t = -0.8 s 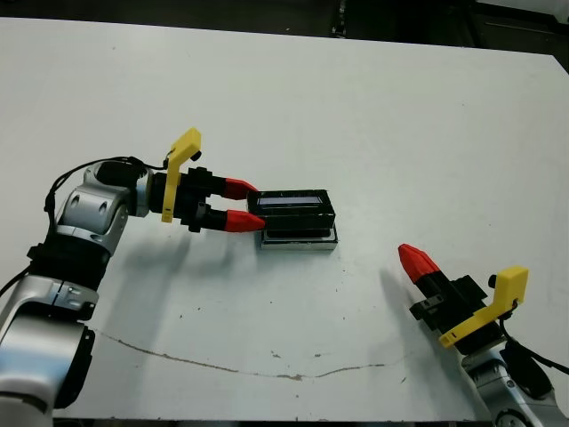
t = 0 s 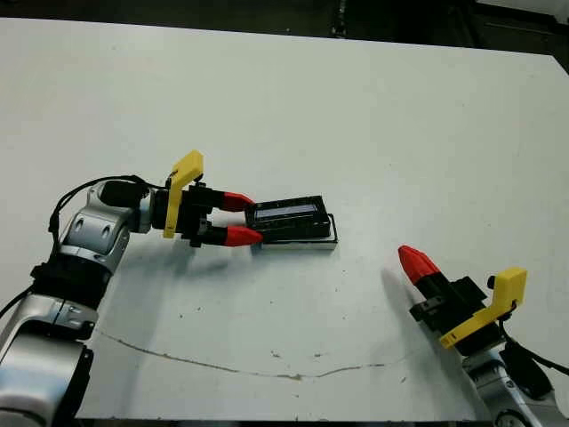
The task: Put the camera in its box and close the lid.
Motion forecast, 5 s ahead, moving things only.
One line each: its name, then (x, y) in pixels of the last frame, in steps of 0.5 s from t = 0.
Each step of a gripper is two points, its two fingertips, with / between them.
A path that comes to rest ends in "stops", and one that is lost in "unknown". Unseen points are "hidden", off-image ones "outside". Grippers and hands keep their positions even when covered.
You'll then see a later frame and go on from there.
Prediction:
black box lid: (288, 219) (289, 222) (290, 225) (294, 226) (300, 227) (306, 228) (308, 229) (305, 229) (300, 229) stops
left gripper: (254, 204)/(262, 237) (257, 207)/(263, 242) (259, 211)/(264, 248) (264, 211)/(269, 249) (270, 211)/(275, 249) (276, 211)/(281, 248) (281, 211)/(285, 251) (297, 210)/(297, 261) (277, 207)/(280, 264) (213, 197)/(232, 250) (215, 161)/(246, 198)

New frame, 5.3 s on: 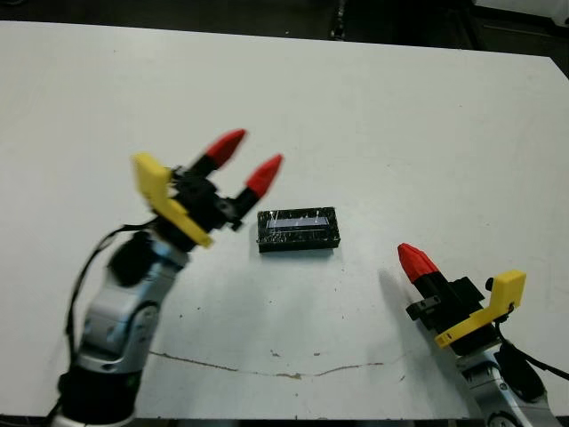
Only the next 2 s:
left gripper: (246, 131)/(283, 155) (282, 174)/(302, 188) (317, 218)/(321, 222) (305, 217)/(309, 221) (205, 173)/(211, 176)
right gripper: (398, 246)/(404, 243) (399, 246)/(404, 243) (399, 246)/(405, 244) (399, 248)/(404, 246) (418, 230)/(424, 228)

